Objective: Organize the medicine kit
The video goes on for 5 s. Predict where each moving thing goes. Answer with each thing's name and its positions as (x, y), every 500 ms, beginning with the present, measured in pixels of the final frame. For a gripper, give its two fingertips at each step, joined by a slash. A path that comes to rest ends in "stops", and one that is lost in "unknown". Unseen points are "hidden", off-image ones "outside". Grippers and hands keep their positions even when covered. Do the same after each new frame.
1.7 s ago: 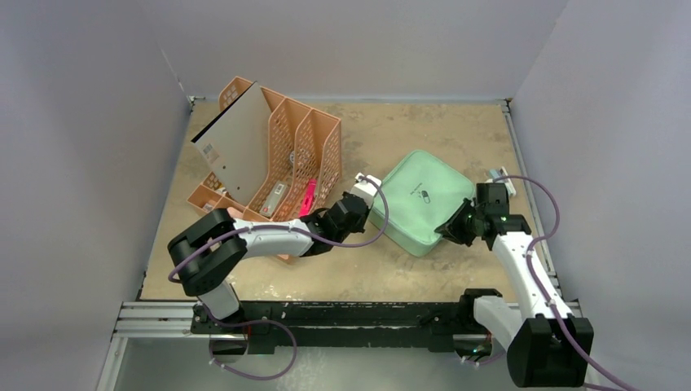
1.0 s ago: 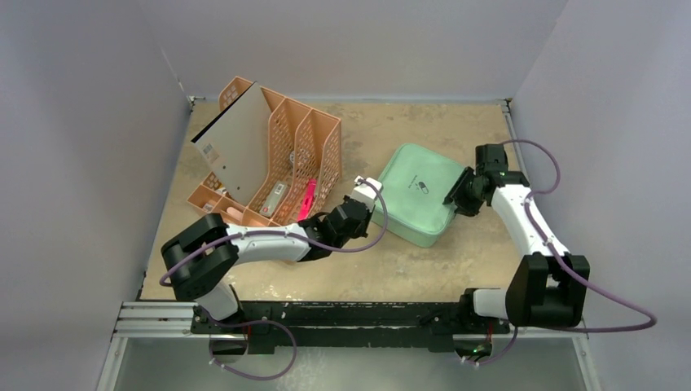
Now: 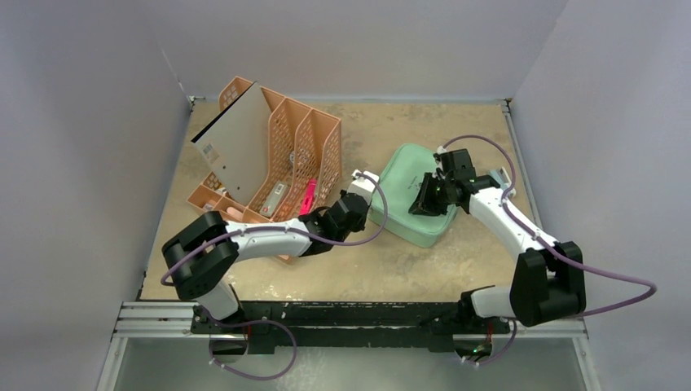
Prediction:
robot's left gripper: (361, 205)/(362, 205) (367, 209)/(376, 216) (363, 211)/(374, 222) (369, 210)/(374, 216) (371, 215)/(372, 216) (382, 223)/(383, 224) (364, 209)/(372, 218) (366, 209)/(376, 221) (376, 213)/(386, 227) (381, 220)/(390, 230) (387, 223)/(388, 224)
robot's right gripper: (411, 211)/(413, 211) (410, 211)/(413, 211) (409, 210)/(413, 211) (409, 211)/(413, 212) (400, 211)/(406, 213) (395, 209)/(400, 211) (407, 215)/(414, 217) (437, 218)/(444, 221) (437, 214)/(444, 217) (429, 210)/(436, 213) (408, 204)/(414, 206)

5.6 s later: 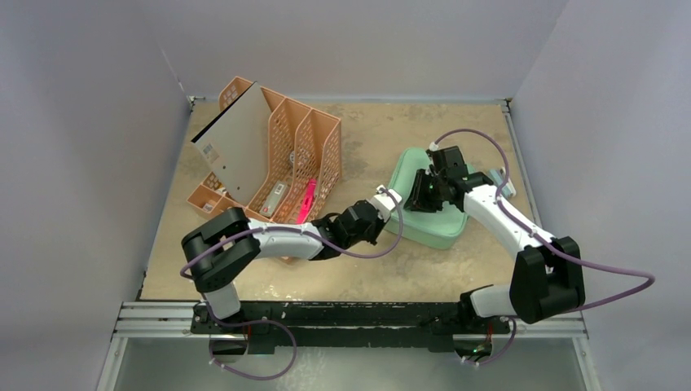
mint green zippered medicine case: (430, 199) (427, 198) (426, 198) (427, 198) (429, 198) (430, 198) (428, 197) (428, 197) (431, 197) (427, 190) (428, 182)
robot's left gripper: (382, 220)/(383, 221) (371, 213)/(372, 214) (364, 194)/(367, 196) (377, 209)/(387, 220) (378, 209)/(386, 218) (378, 209)/(379, 209) (374, 199)/(376, 200) (382, 181)/(392, 190) (385, 183)/(395, 192) (384, 200)/(388, 203) (381, 202)/(393, 213)
robot's right gripper: (406, 207)/(411, 208) (405, 207)/(410, 208) (407, 208)/(412, 209) (411, 211)/(416, 212) (411, 211)/(417, 212) (413, 211)/(419, 212) (414, 211)/(419, 212) (426, 220)/(441, 227) (457, 224)/(471, 235) (458, 211)/(458, 211) (463, 195)/(463, 195)

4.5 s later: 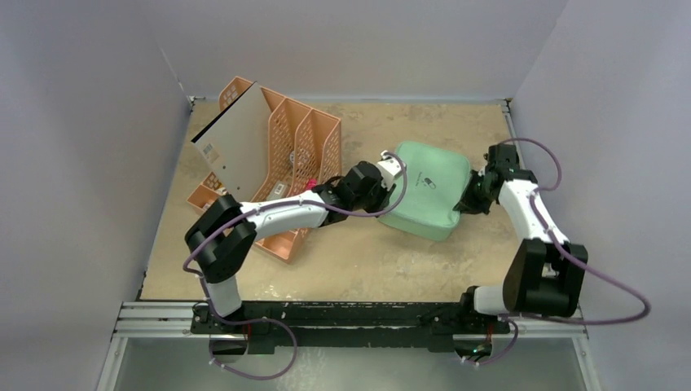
robot's left gripper: (384, 201)/(388, 204) (381, 202)/(393, 213) (383, 209)/(397, 222) (385, 202)/(403, 218) (388, 194)/(404, 215) (390, 196)/(403, 217) (392, 206)/(395, 210) (391, 199)/(391, 200) (388, 189)/(395, 197) (385, 190)/(395, 201) (388, 191)/(398, 202)
robot's right gripper: (458, 209)/(458, 209) (464, 194)/(464, 195) (469, 193)/(469, 193) (469, 193)/(469, 193) (469, 193)/(469, 193) (469, 193)/(469, 193) (470, 193)/(470, 193) (471, 192)/(471, 192) (456, 179)/(484, 189) (436, 175)/(450, 197) (436, 196)/(441, 211)

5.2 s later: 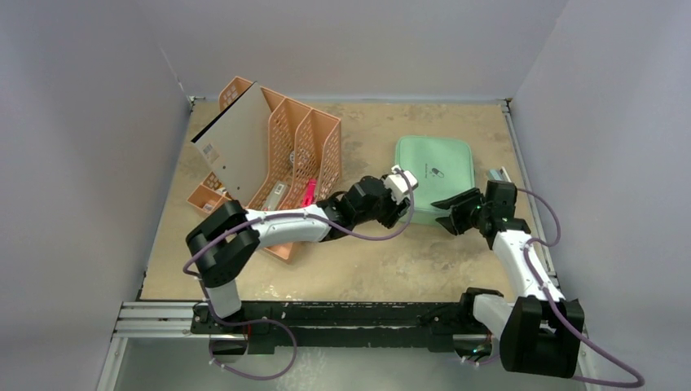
mint green zippered medicine case: (434, 180) (426, 181) (421, 185) (423, 184) (424, 184) (418, 186) (411, 190) (410, 190) (410, 190) (416, 190) (423, 189)
robot's left gripper: (395, 200)/(405, 211) (392, 206)/(403, 217) (390, 219)/(404, 231) (391, 213)/(402, 220) (398, 215)/(399, 215) (394, 217)/(395, 218) (378, 208)/(392, 216) (375, 219)/(389, 228) (374, 221)/(384, 227) (374, 217)/(380, 220) (376, 210)/(383, 214)
robot's right gripper: (433, 204)/(437, 217) (434, 207)/(434, 207) (429, 219)/(429, 219) (428, 217)/(428, 217) (426, 215)/(426, 215) (424, 218)/(424, 218) stops

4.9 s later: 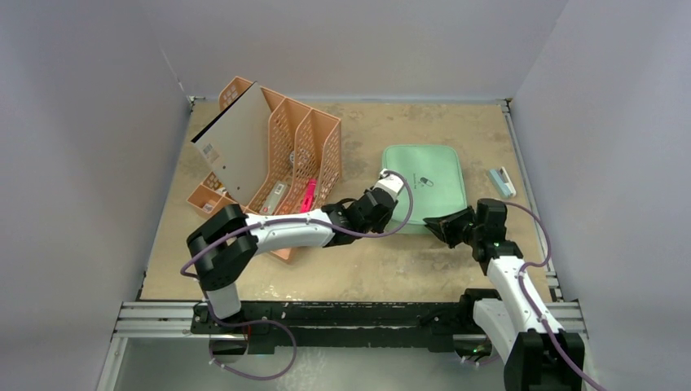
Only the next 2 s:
robot's left gripper: (376, 210)/(383, 214) (365, 202)/(379, 210) (338, 172)/(365, 188) (274, 191)/(301, 208) (278, 200)/(307, 218)
robot's right gripper: (425, 223)/(425, 223) (425, 213)/(433, 227) (437, 187)/(464, 198) (443, 178)/(471, 186) (439, 180)/(466, 186)

